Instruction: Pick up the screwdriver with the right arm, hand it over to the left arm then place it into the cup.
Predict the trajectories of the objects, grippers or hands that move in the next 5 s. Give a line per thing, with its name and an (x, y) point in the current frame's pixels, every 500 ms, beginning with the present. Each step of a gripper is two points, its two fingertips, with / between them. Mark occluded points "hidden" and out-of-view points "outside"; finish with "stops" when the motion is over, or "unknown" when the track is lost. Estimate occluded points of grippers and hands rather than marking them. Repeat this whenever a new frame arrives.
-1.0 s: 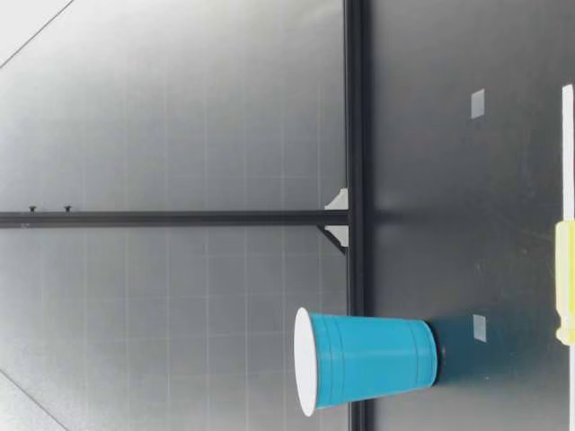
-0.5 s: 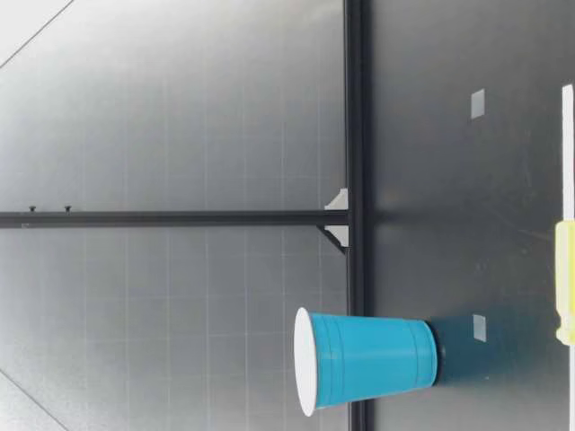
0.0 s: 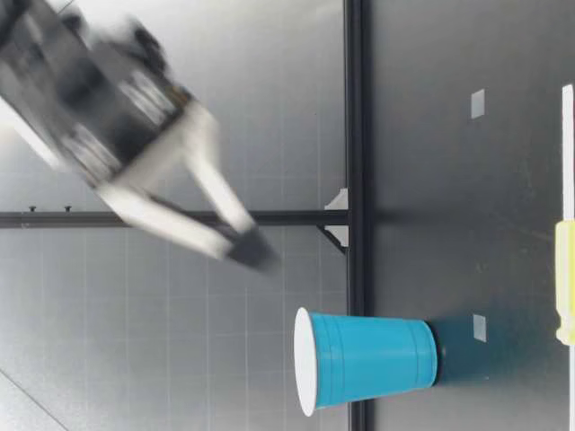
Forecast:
yellow-handled screwdriver: (568, 323) (568, 323) (568, 323) (567, 323) (554, 322) (458, 319) (232, 331) (166, 414) (169, 429) (178, 426) (196, 418)
right gripper: (272, 268)/(269, 261) (484, 314)/(473, 306) (537, 337)/(521, 321) (573, 335)/(565, 321) (565, 326)/(560, 320) (474, 320)/(468, 312) (236, 339)/(242, 327) (156, 428)/(164, 417) (152, 429)/(160, 428) (148, 407)/(158, 402) (131, 348)/(148, 335)

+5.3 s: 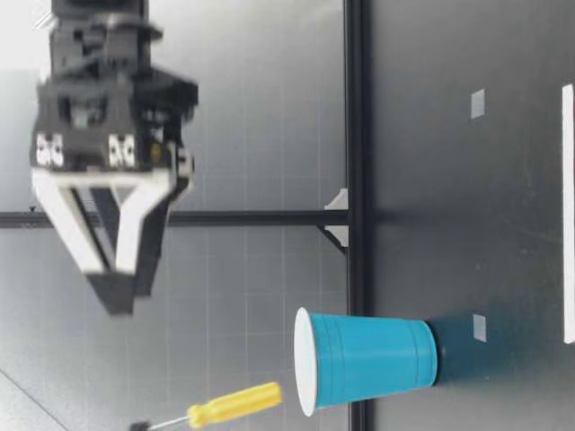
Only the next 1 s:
yellow-handled screwdriver: (207, 413) (236, 375) (293, 375)
right gripper: (121, 313)/(142, 295) (109, 292)/(132, 277) (111, 291)/(134, 276)
left gripper: (137, 425)/(144, 423) (189, 376)/(194, 374) (219, 367)/(224, 366)

